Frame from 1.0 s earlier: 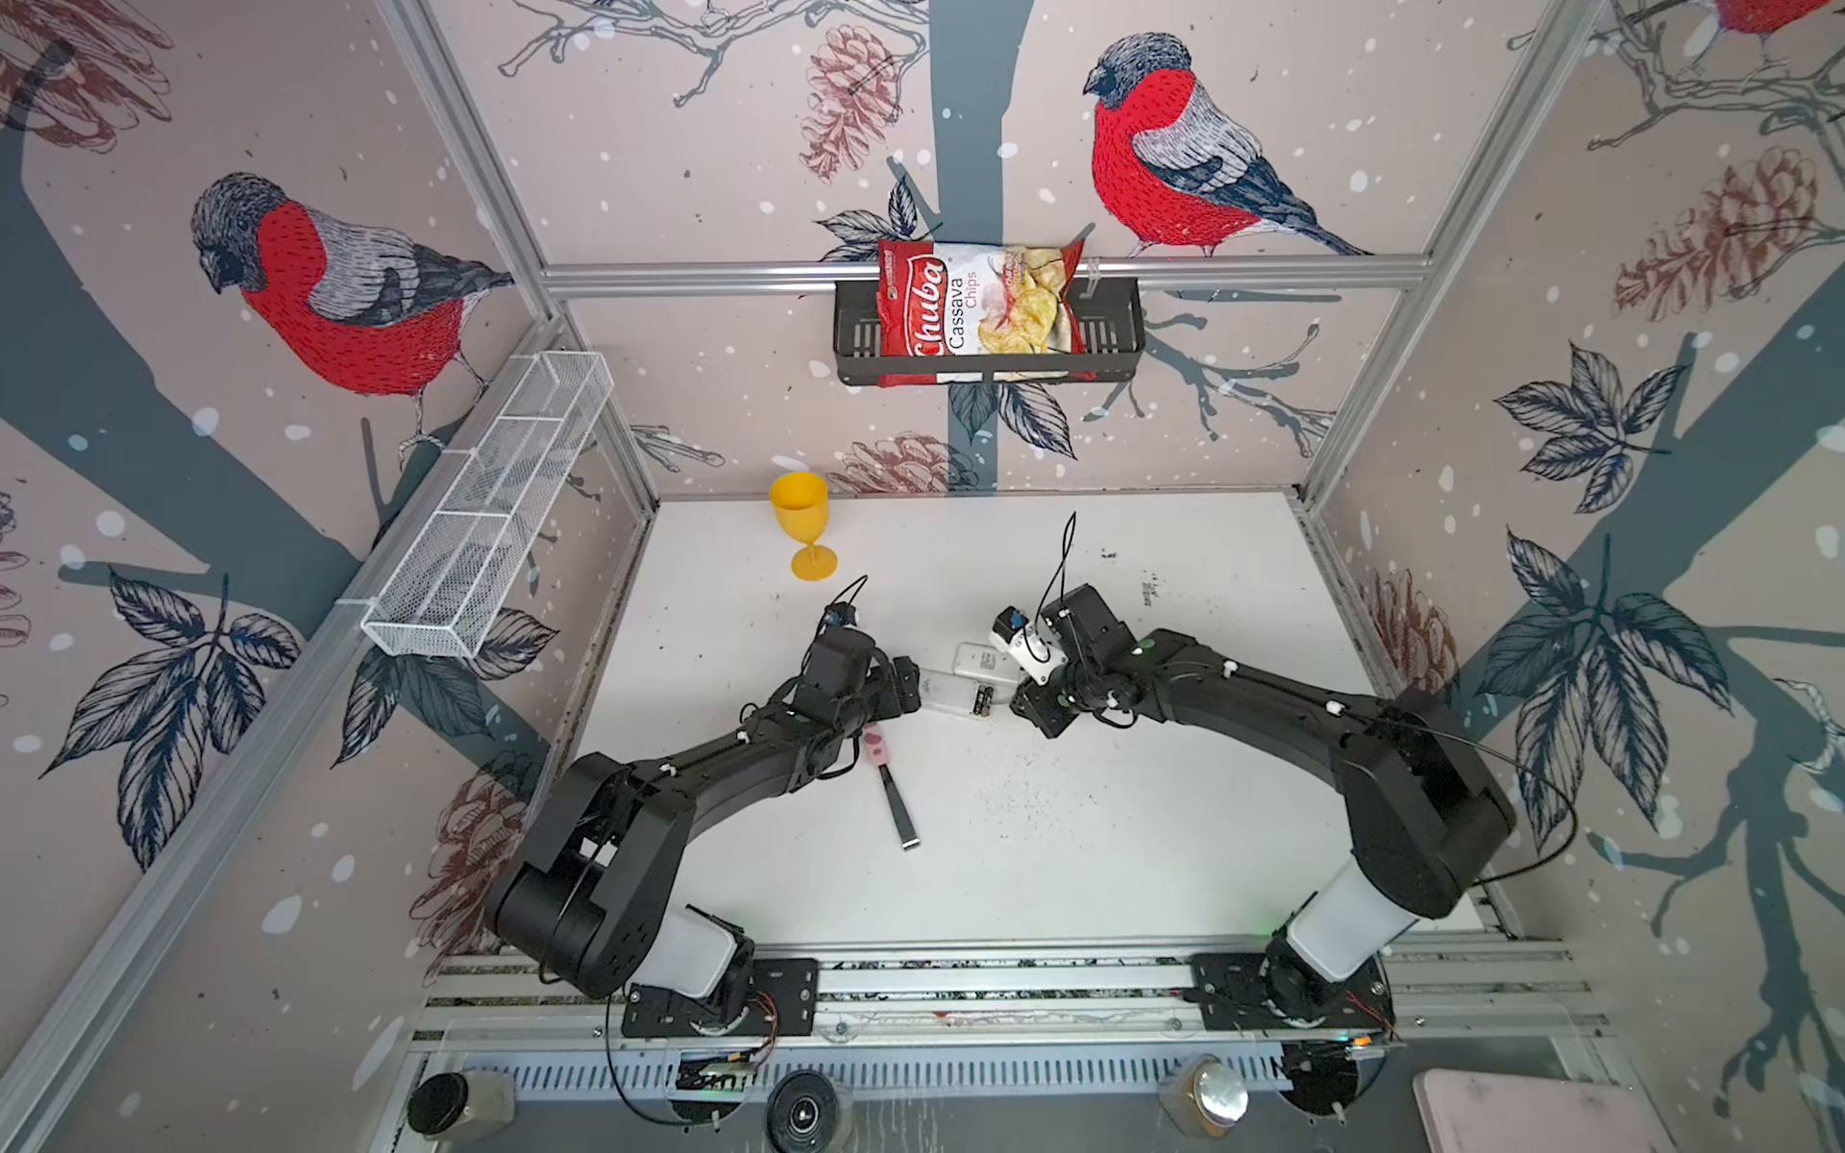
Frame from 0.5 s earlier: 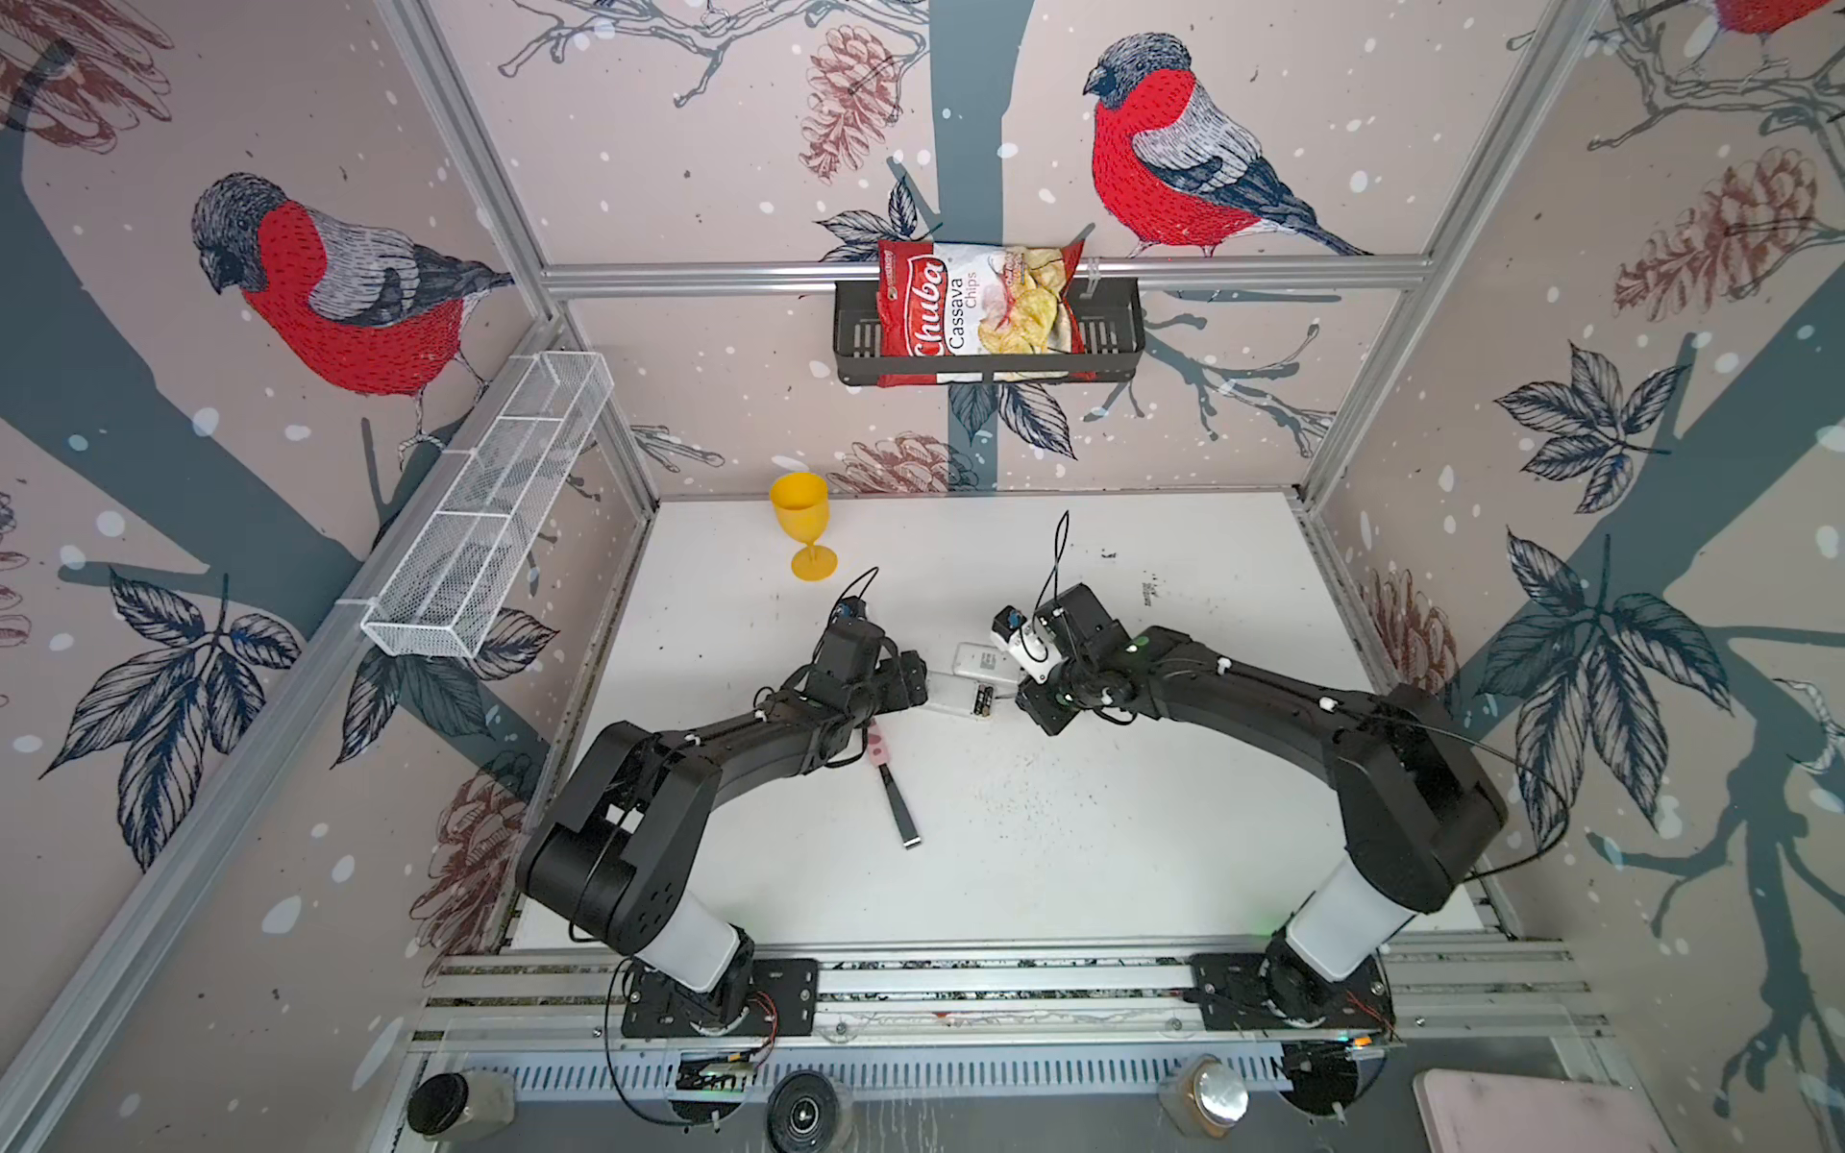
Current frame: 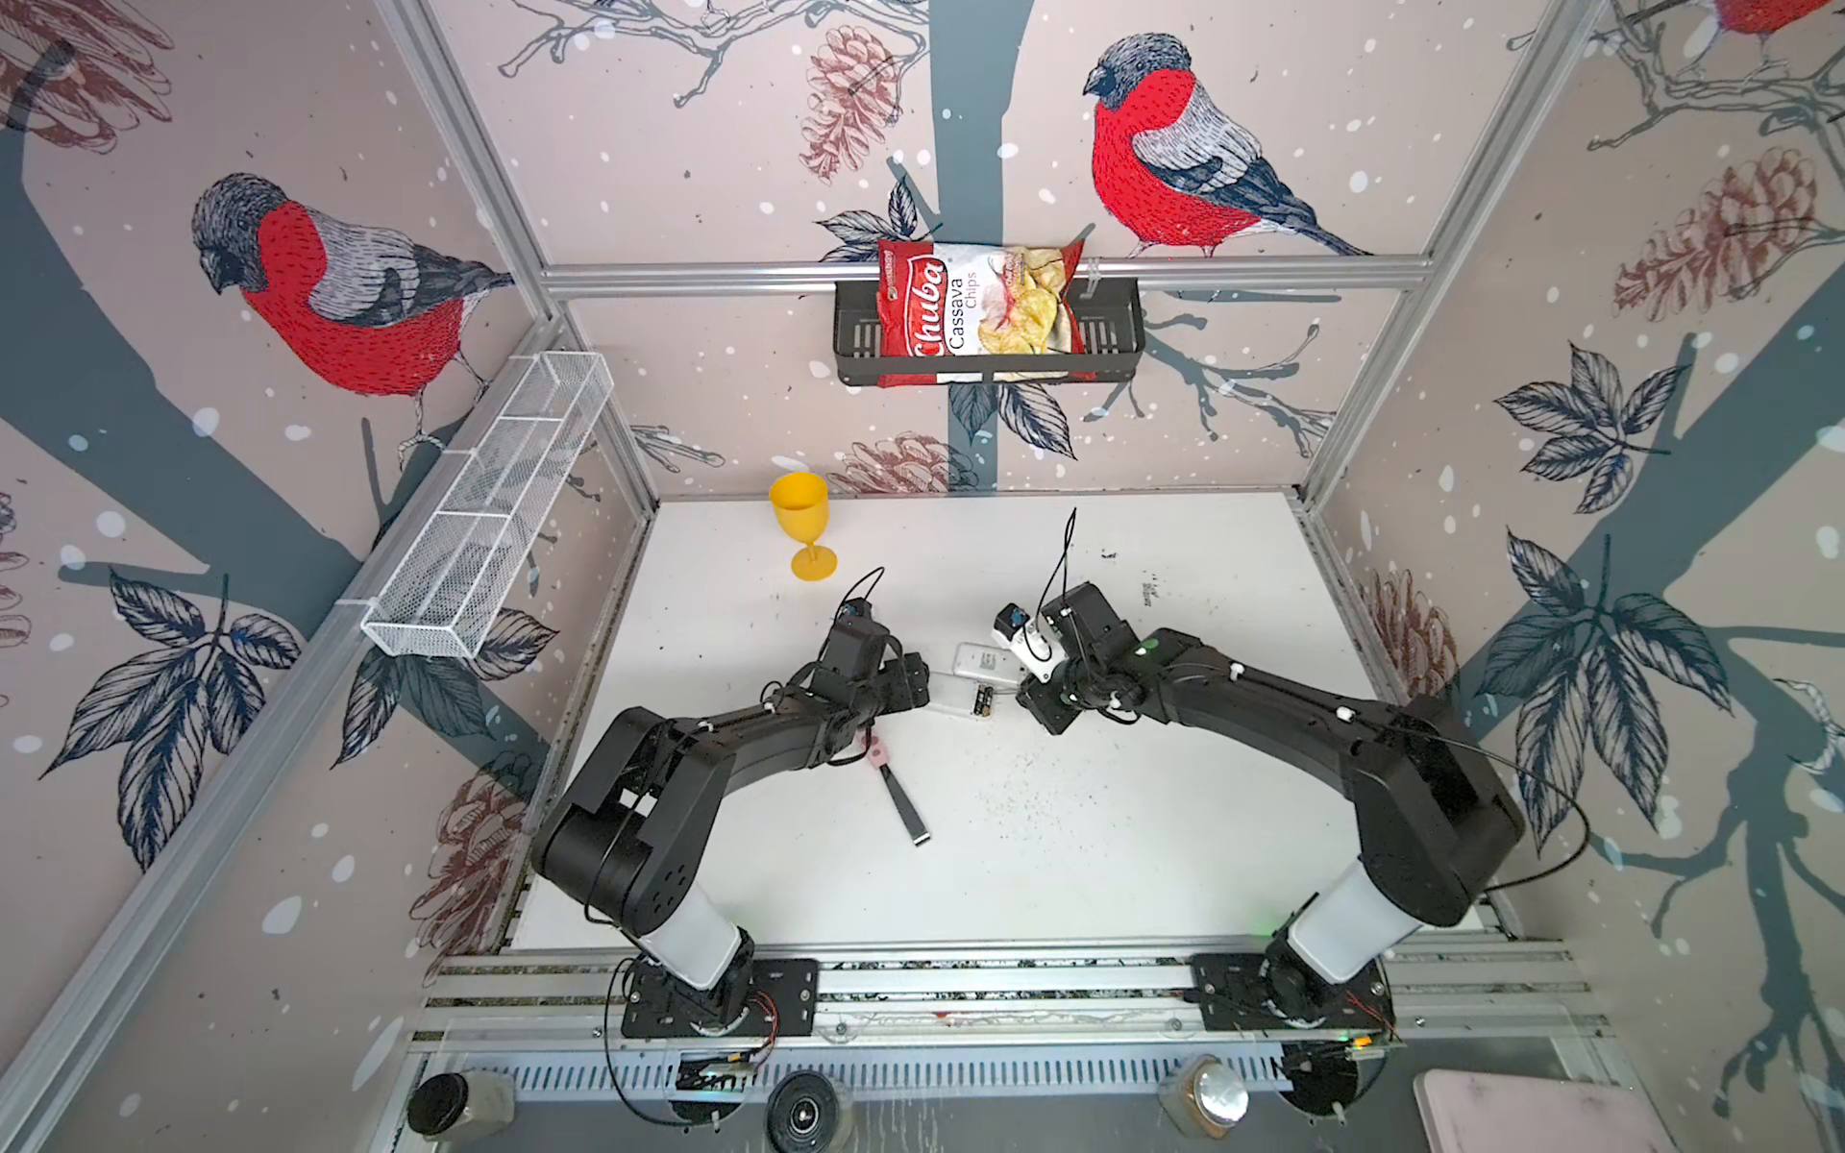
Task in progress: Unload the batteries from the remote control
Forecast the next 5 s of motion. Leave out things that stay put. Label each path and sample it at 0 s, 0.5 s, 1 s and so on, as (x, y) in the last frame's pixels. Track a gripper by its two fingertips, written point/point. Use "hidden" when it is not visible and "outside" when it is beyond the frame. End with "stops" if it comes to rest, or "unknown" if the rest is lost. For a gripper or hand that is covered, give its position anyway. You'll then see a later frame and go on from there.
small black battery: (983, 700) (983, 700) (977, 698) (974, 700) (974, 700) (976, 698) (977, 698) (977, 698) (977, 698) (981, 702) (1035, 765)

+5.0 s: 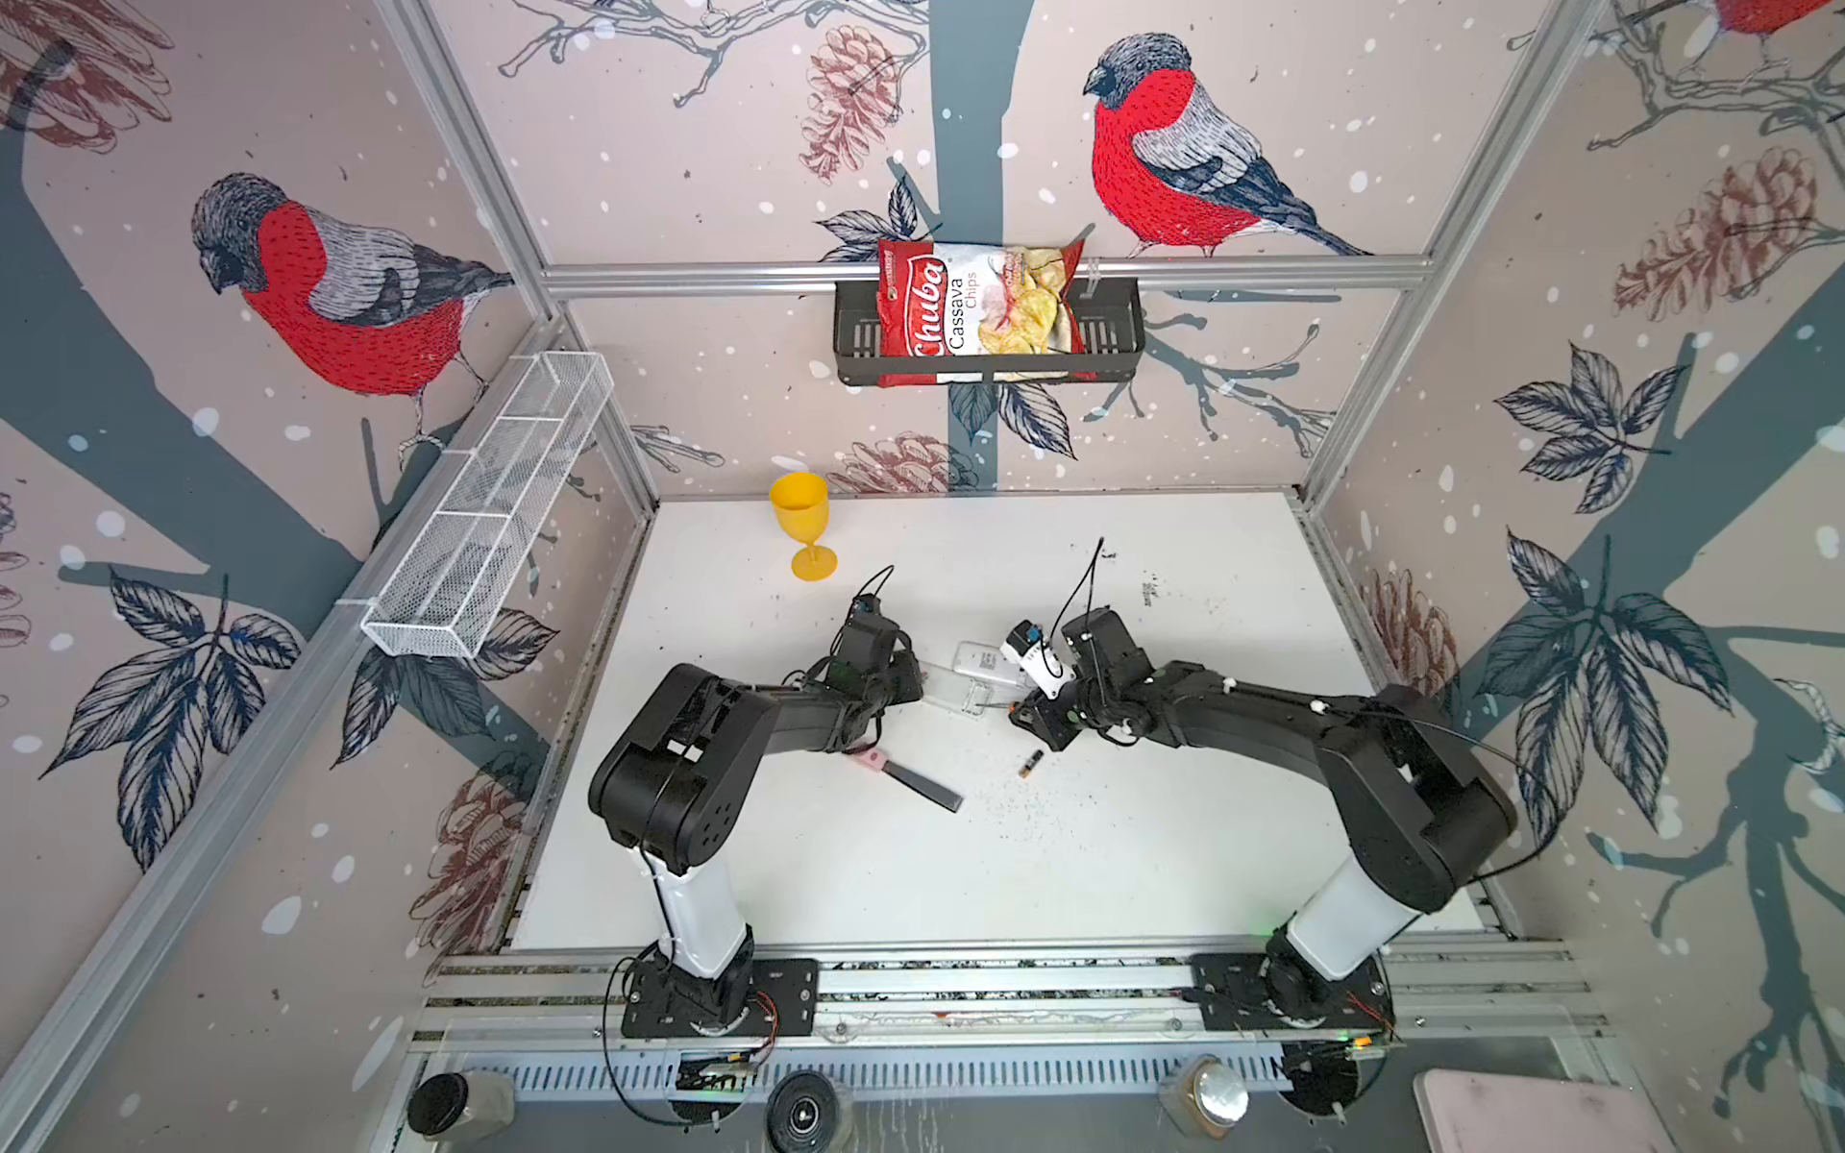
small black battery: (1029, 761) (1113, 824) (1160, 860) (1200, 889) (1225, 907) (1240, 917) stops
orange and black screwdriver: hidden (1055, 683) (1147, 711) (1173, 687) (1132, 643) (1096, 672) (1044, 689) stops
robot's left gripper: (900, 671)/(919, 668) (891, 673)/(930, 666) (879, 672)/(938, 662) (873, 661)/(935, 652) (854, 662)/(919, 652) (848, 667)/(912, 655) (824, 643)/(893, 630) (748, 643)/(822, 622) (712, 660)/(786, 645) (692, 662)/(764, 647) (699, 656)/(770, 643)
robot's right gripper: (1012, 719)/(1021, 710) (1038, 677)/(1049, 670) (1174, 729)/(1188, 734) (1169, 681)/(1180, 687) (1120, 639)/(1131, 643) (1102, 652)/(1124, 657) (1123, 622)/(1152, 626) (1189, 643)/(1259, 660) (1243, 661)/(1323, 685) (1256, 653)/(1335, 680) (1239, 633)/(1314, 655)

